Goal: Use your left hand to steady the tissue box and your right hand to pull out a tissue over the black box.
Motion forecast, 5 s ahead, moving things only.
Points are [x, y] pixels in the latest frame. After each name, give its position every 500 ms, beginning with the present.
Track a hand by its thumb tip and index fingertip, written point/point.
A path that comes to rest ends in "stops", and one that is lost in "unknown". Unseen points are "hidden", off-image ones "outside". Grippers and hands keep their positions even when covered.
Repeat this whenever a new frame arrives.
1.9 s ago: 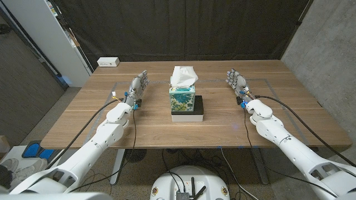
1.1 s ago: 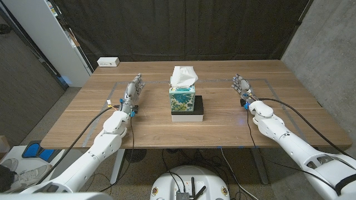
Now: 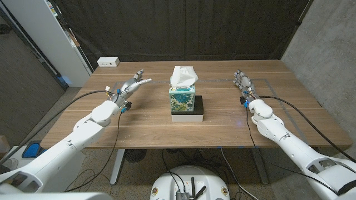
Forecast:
left robot hand: [151, 79]/[143, 70] [151, 82]/[142, 71] [152, 84]/[144, 73] [152, 87]/[143, 75] [151, 90]/[143, 77] [151, 92]/[142, 80] [151, 95]/[142, 81] [151, 97]/[142, 82] [152, 99]/[144, 83] [156, 99]/[149, 82] [161, 99]/[156, 82]

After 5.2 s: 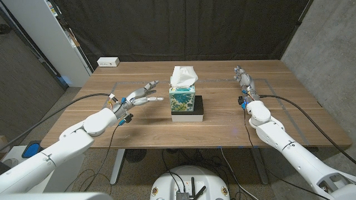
teal floral tissue box: [182, 97] [182, 97] [183, 97] [183, 97] [184, 97] [183, 95] [182, 93] [181, 91] [180, 89] stops
white tissue: [184, 77] [184, 77] [184, 77] [185, 76] [186, 76] [186, 75] [185, 72] [184, 69] [183, 66] stops
left robot hand: [164, 98]/[159, 81] [168, 100]/[165, 82] [172, 100]/[170, 82] [175, 100]/[172, 83] [178, 100]/[175, 84] [179, 98]/[175, 83] [178, 96]/[174, 80] [177, 94]/[172, 78] [176, 92]/[172, 76] stops
right robot hand: [240, 71]/[238, 66] [240, 70]/[238, 65] [242, 70]/[239, 65] [243, 70]/[241, 66] [245, 70]/[243, 66] [246, 71]/[244, 66] [247, 71]/[244, 66] [247, 71]/[245, 66] [247, 72]/[245, 67] [248, 74]/[246, 69] [249, 75]/[247, 71]

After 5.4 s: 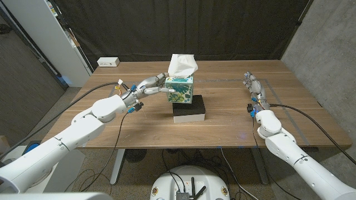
right robot hand: [250, 77]/[248, 72] [252, 79]/[250, 75] [255, 82]/[253, 77] [257, 85]/[255, 80] [258, 88]/[257, 83] [259, 89]/[258, 84] [260, 88]/[258, 83] [260, 86]/[259, 81] [261, 83]/[261, 77] [263, 79]/[262, 73] [263, 76]/[263, 69]

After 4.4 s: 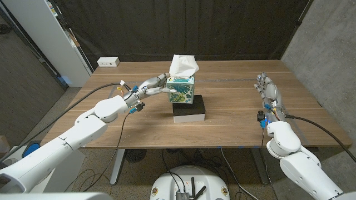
right robot hand: [263, 80]/[262, 74] [263, 77]/[263, 70] [264, 73]/[264, 66] [266, 69]/[266, 63] [267, 66]/[267, 60] [263, 61]/[265, 57] [259, 58]/[264, 53] [256, 58]/[264, 50] [253, 58]/[262, 49] [249, 59]/[258, 48] [242, 58]/[251, 47]

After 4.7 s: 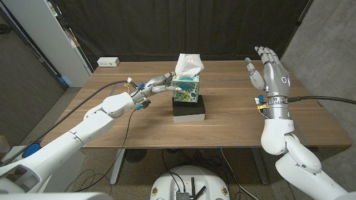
right robot hand: [246, 58]/[256, 47] [238, 58]/[247, 46] [231, 58]/[239, 45] [225, 57]/[232, 44] [219, 57]/[225, 43] [214, 58]/[218, 43] [206, 58]/[210, 44] [201, 59]/[203, 46] [196, 60]/[197, 47] [192, 61]/[192, 51] [192, 63]/[191, 54]

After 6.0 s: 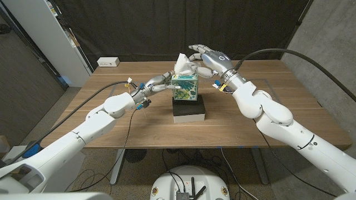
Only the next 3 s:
white tissue: [186, 64] [186, 64] [186, 63] [187, 62] [188, 60] [189, 58] [189, 57]
right robot hand: [191, 66]/[189, 59] [193, 65]/[192, 59] [194, 63]/[193, 58] [195, 58]/[195, 54] [195, 50]/[195, 47] [195, 44]/[196, 42] [195, 40]/[197, 39]

